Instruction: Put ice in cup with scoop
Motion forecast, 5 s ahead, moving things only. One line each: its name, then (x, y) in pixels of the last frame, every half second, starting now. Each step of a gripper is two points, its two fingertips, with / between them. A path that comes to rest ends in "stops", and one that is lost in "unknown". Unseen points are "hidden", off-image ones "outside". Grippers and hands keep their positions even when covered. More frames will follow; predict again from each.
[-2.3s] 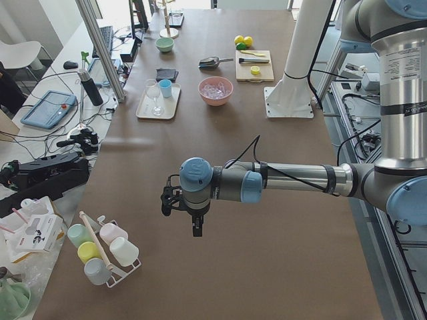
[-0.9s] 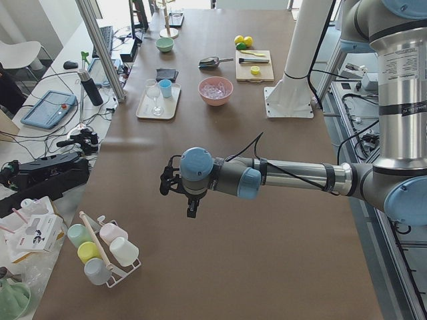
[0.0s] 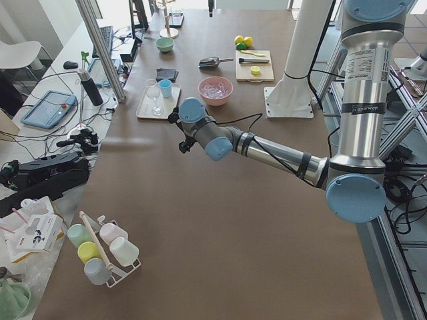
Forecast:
metal scoop: (212, 63) (212, 63) (212, 63) (212, 63) (212, 63) (212, 63) (212, 62) (212, 62) (208, 53) (203, 43) (202, 39)
robot's left gripper: (188, 150)/(203, 136) (193, 145)/(208, 134) (196, 133)/(212, 125) (201, 126)/(217, 119) (209, 119)/(225, 114) (215, 117)/(230, 113) (211, 115)/(226, 112) (213, 111)/(228, 109) (217, 111)/(232, 109) (214, 110)/(229, 108) (212, 109)/(226, 107)
robot's right gripper: (212, 17)/(212, 11) (217, 39)/(218, 33) (227, 56)/(227, 49) (229, 62)/(229, 56) (230, 63)/(230, 58) (230, 64)/(230, 58) (230, 64)/(230, 59) (230, 63)/(230, 61) (229, 59)/(229, 58) (223, 42)/(222, 40) (221, 41)/(221, 39)

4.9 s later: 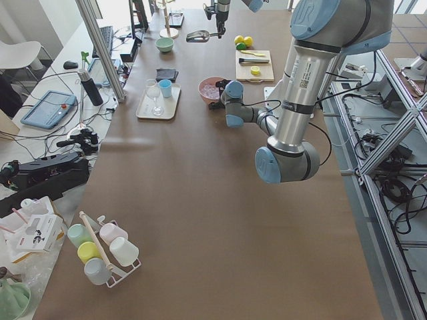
metal scoop: (200, 36) (207, 46) (210, 44) (216, 51) (219, 55) (222, 58) (222, 61) (223, 65) (223, 69) (221, 74) (219, 77)
robot's right gripper: (220, 39)/(220, 37) (226, 42)/(224, 40) (227, 34)/(225, 32) (231, 36)/(228, 34) (236, 35)/(233, 34) (234, 35)/(231, 34) (232, 37)/(229, 36) (230, 43)/(227, 42) (231, 46)/(228, 45) (229, 50)/(226, 50) (226, 57)/(223, 56)

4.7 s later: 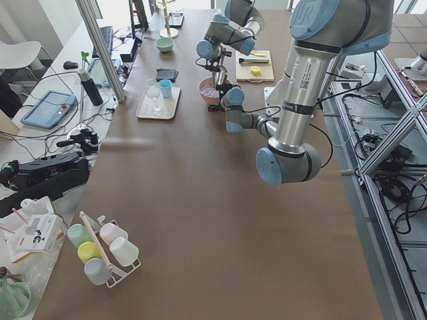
robot's right gripper: (228, 53)/(224, 53) (225, 59)/(222, 58) (224, 61)/(221, 61) (224, 62)/(221, 62) (224, 64)/(220, 64) (223, 66)/(220, 66) (223, 67)/(220, 67) (226, 70)/(222, 70) (228, 72)/(225, 72) (228, 72)/(225, 72) (226, 67)/(223, 68)

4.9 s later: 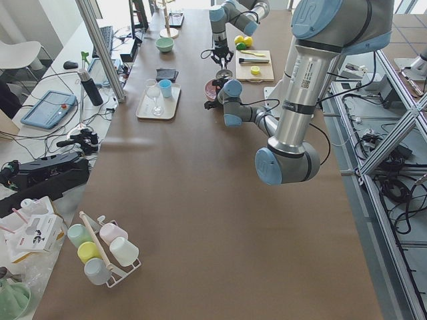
metal scoop: (224, 75) (217, 73) (206, 70) (193, 66) (180, 62) (176, 66) (173, 70) (174, 72) (176, 73) stops
robot's left gripper: (208, 108)/(222, 107) (205, 108)/(220, 106) (204, 107)/(218, 106) (203, 104)/(217, 103) (203, 102)/(218, 100) (203, 102)/(218, 100) (202, 111)/(218, 108) (195, 126)/(211, 121) (186, 153)/(201, 143) (183, 183)/(193, 165) (185, 206)/(190, 184)
robot's right gripper: (226, 68)/(223, 69) (224, 65)/(221, 66) (221, 62)/(218, 62) (213, 57)/(211, 56) (203, 60)/(202, 59) (194, 65)/(194, 63) (195, 69)/(195, 68) (196, 71)/(197, 70) (199, 72)/(200, 70) (201, 71)/(202, 70) (201, 68)/(202, 67)

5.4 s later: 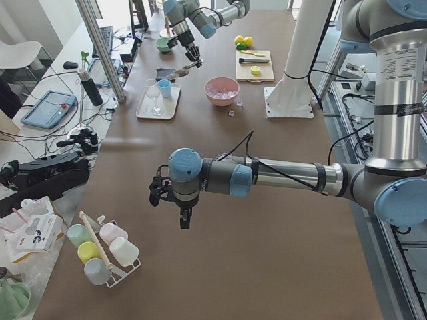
metal scoop: (179, 73) (179, 73) (177, 70) (174, 66) (176, 58) (184, 53) (200, 54) (209, 56) (210, 60) stops
robot's right gripper: (200, 67)/(202, 66) (200, 66)/(201, 65) (200, 66)/(201, 65) (196, 66)/(197, 65) (196, 60)/(196, 59) (206, 54)/(206, 53) (222, 54)/(222, 52) (229, 58)/(229, 56) (229, 63)/(229, 61) stops

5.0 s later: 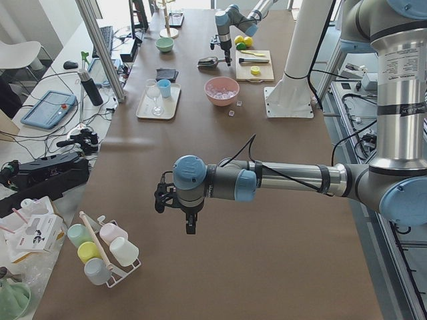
robot's right gripper: (229, 66)/(230, 63) (229, 67)/(230, 59) (224, 61)/(224, 54) (218, 54)/(219, 47) (215, 37)/(214, 30) (215, 22)/(214, 16) (219, 13)/(219, 7) (219, 12)/(220, 7) (217, 10)/(219, 5) stops

